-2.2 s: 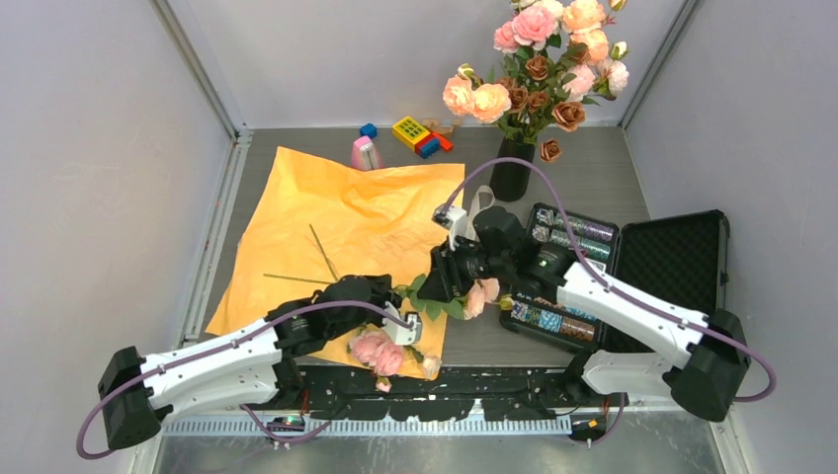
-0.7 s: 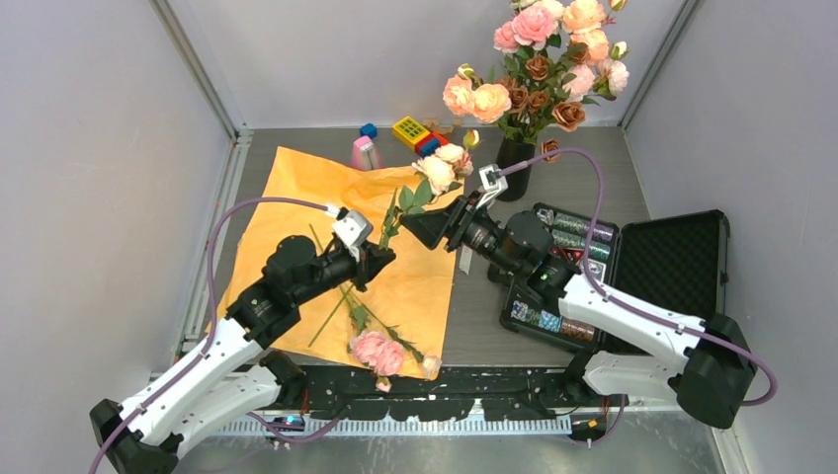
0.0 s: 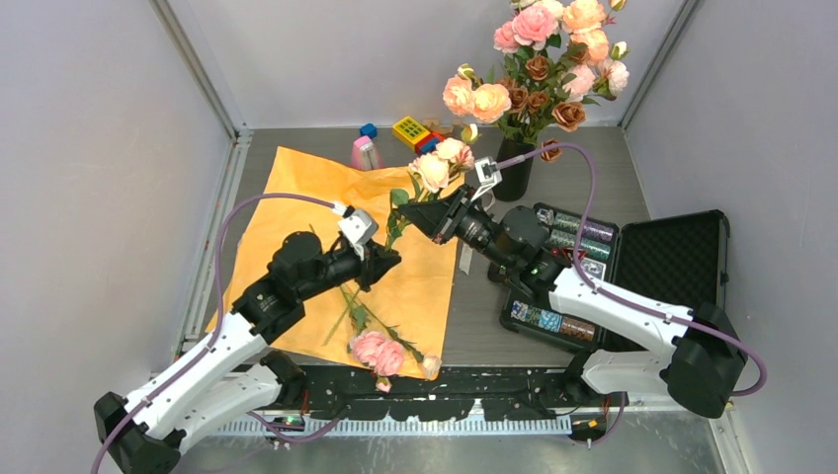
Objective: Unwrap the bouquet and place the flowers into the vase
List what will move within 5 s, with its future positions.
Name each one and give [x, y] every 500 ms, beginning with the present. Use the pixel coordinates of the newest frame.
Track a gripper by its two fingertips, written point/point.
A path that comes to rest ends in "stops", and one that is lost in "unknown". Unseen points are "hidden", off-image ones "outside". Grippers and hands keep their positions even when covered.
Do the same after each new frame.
peach rose spray: [420, 187] [463, 152] [510, 96] [537, 56] [538, 47] [540, 40] [543, 47] [546, 55] [540, 69] [534, 85] [534, 90]
robot's left gripper: [399, 253]/[402, 257] [337, 216]/[374, 231] [294, 220]/[333, 217] [288, 220]/[328, 216] stops
robot's right gripper: [402, 206]/[402, 206] [448, 161]/[450, 161] [493, 112]/[496, 111] [514, 54]/[517, 54] [514, 31]/[517, 30] [526, 28]/[530, 27] [534, 44]/[538, 44] [533, 61]/[536, 61] [523, 82]/[525, 82] [521, 96]/[524, 96] [521, 104]/[524, 103]

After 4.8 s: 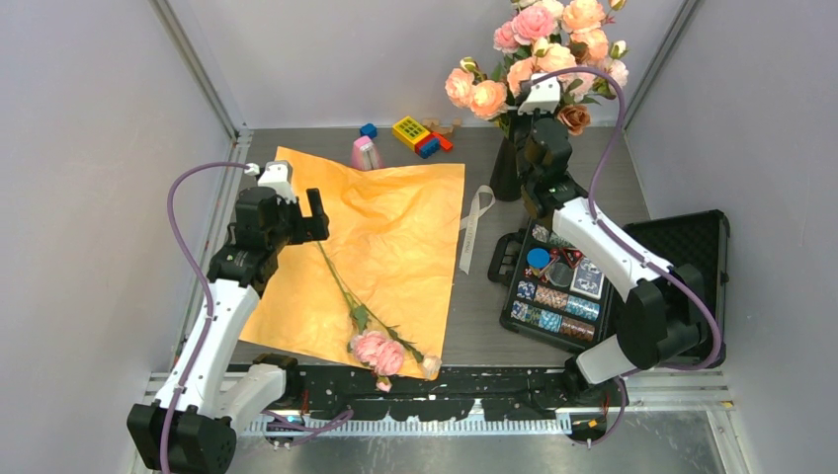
peach rose spray: [534, 89] [534, 93] [533, 99] [532, 105] [525, 112] stops
single cream rose: [390, 327] [390, 327] [390, 327] [390, 327] [390, 327] [390, 327] [390, 327] [390, 327] [390, 327] [395, 323] [406, 315]
robot's left gripper: [287, 220]/[327, 217] [286, 220]/[326, 217] [287, 220]/[327, 217] [287, 220]/[327, 218] [288, 221]/[328, 218] [287, 220]/[327, 218] [288, 220]/[327, 218] [288, 220]/[328, 218] [288, 220]/[328, 218] [294, 221]/[333, 220] [342, 230]/[375, 248]
robot's right gripper: [522, 101]/[524, 101] [520, 104]/[523, 104] [511, 115]/[527, 114] [506, 125]/[536, 122] [496, 142]/[533, 137] [472, 175]/[510, 166] [417, 293]/[441, 274] [419, 359]/[433, 344] [409, 357]/[419, 345] [415, 352]/[415, 352] [442, 310]/[442, 310]

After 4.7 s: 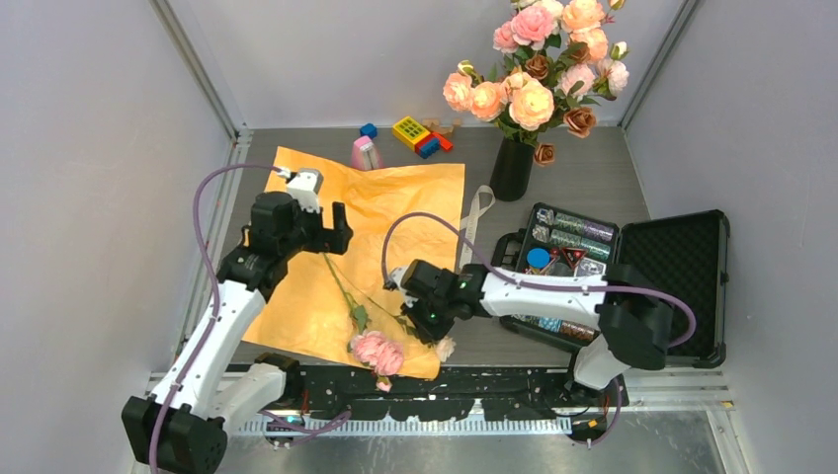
single cream rose: [399, 318] [412, 313] [424, 307] [426, 286] [417, 244] [413, 209] [415, 196] [420, 190] [454, 141] [501, 67] [484, 74]
robot's left gripper: [314, 224]/[352, 231] [374, 248]/[397, 279] [390, 263]/[407, 303] [405, 291]/[405, 292] [403, 283]/[403, 284] [410, 248]/[411, 248] [427, 241]/[428, 242] [427, 246]/[428, 246] [394, 219]/[419, 235] [325, 208]/[360, 214] [310, 210]/[349, 217]
robot's right gripper: [425, 338]/[425, 338] [449, 303]/[449, 303] [454, 313]/[454, 313] [453, 314]/[454, 313] [438, 263]/[466, 242] [459, 195]/[495, 183] [411, 207]/[432, 199] [406, 210]/[409, 209] [453, 172]/[453, 172] [498, 85]/[498, 85] [479, 62]/[479, 62]

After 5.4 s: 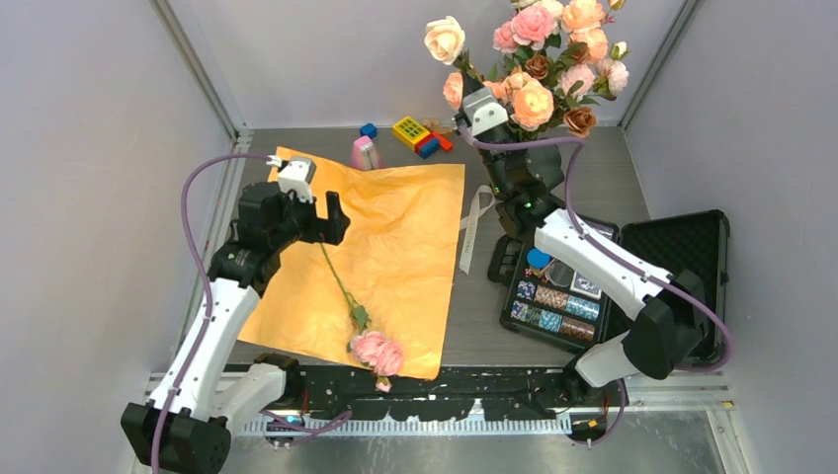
single cream rose: [469, 81] [481, 84] [488, 85] [499, 88] [509, 93] [510, 95] [512, 99] [513, 105] [508, 112] [501, 121] [500, 122]
robot's right gripper: [466, 65]/[466, 65] [480, 67]/[480, 67] [486, 61]/[486, 61] [493, 61]/[493, 61] [507, 66]/[507, 66] [509, 76]/[509, 76] [512, 90]/[512, 90] [517, 99]/[517, 99] [515, 110]/[515, 110] [506, 122]/[524, 120] [507, 141]/[546, 137]

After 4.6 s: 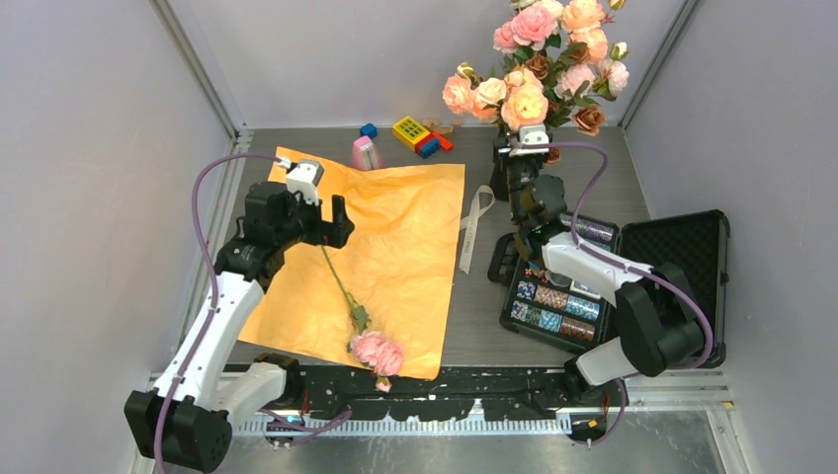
pink peony stem: [361, 322] [361, 322] [361, 322] [361, 322] [361, 322] [361, 320] [390, 296] [439, 306] [457, 322] [458, 308] [440, 262]
robot's left gripper: [316, 215]/[353, 224] [317, 216]/[354, 224] [318, 218]/[354, 225] [295, 225]/[334, 224] [285, 227]/[325, 225] [284, 228]/[323, 226] [301, 224]/[338, 228] [374, 254]/[395, 287] [402, 288]/[410, 325] [408, 314]/[408, 316] [406, 311]/[407, 312]
robot's right gripper: [504, 124]/[531, 121] [505, 150]/[543, 146] [467, 207]/[493, 207] [383, 282]/[407, 274] [348, 315]/[369, 302] [356, 322]/[366, 315] [384, 298]/[384, 298] [440, 305]/[440, 304] [444, 318]/[444, 318] [444, 311]/[447, 308] [452, 222]/[485, 203]

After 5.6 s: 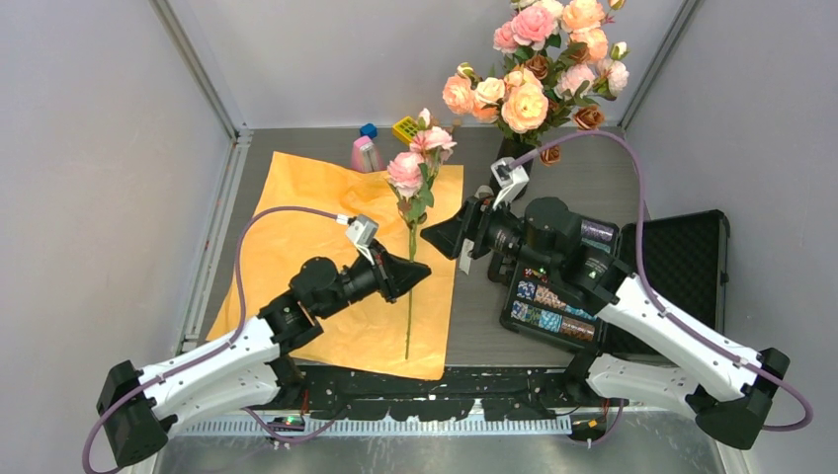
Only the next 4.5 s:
pink peony stem: [418, 210] [418, 208] [438, 191] [486, 125] [491, 91] [490, 79] [497, 75] [511, 71] [534, 68] [548, 72]
robot's left gripper: [428, 267]/[429, 268] [430, 266]/[431, 267] [415, 256]/[436, 272] [345, 213]/[376, 218] [307, 202]/[343, 207] [304, 210]/[341, 215] [303, 210]/[340, 215] stops
robot's right gripper: [422, 231]/[446, 224] [398, 224]/[405, 222] [419, 210]/[419, 210] [475, 144]/[476, 144] [501, 86]/[502, 86] [490, 72]/[491, 72] [492, 66]/[493, 66] [511, 66]/[511, 65] [527, 57]/[528, 57] [535, 63]/[536, 63]

